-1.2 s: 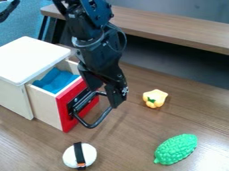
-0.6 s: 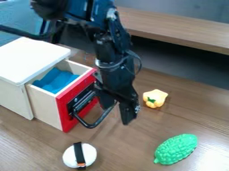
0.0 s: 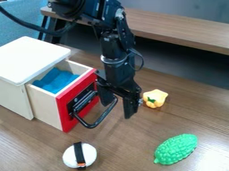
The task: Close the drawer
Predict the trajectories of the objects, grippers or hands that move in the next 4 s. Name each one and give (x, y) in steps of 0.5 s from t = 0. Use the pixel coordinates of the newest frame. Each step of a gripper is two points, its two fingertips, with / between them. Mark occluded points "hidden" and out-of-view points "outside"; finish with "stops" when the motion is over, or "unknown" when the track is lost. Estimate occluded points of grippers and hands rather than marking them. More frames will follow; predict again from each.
red-fronted wooden drawer: (57, 91) (57, 91) (57, 91) (49, 88) (42, 86) (36, 83) (31, 81) (29, 80) (28, 80)
black robot gripper: (106, 106)/(127, 118) (98, 106)/(121, 118) (89, 106)/(114, 117) (79, 104)/(103, 114) (68, 102)/(92, 111) (59, 100)/(82, 109) (52, 98)/(74, 107) (47, 98)/(69, 108) (40, 107)/(63, 119)

